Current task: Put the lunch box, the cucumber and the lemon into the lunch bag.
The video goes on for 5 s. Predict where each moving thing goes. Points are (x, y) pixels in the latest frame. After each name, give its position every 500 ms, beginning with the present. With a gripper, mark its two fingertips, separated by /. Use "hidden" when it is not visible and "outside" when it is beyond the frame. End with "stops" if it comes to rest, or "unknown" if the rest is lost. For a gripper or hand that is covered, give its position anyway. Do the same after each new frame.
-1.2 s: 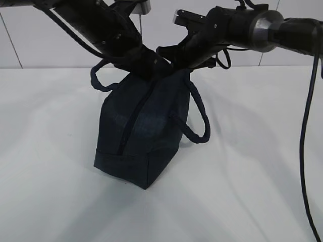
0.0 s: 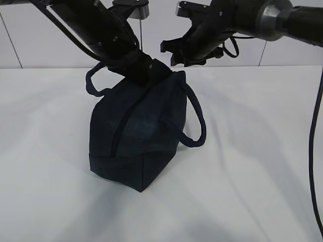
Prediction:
robot's left gripper: (147, 83)/(149, 84) (132, 86)/(144, 91) (98, 90)/(112, 93) (88, 68)/(102, 71) (53, 18)/(65, 20) outside outside stops
robot's right gripper: (171, 65)/(183, 66) (196, 50)/(210, 48) (200, 30)/(215, 29) (223, 34)/(241, 32) (283, 28)/(304, 26) outside outside stops

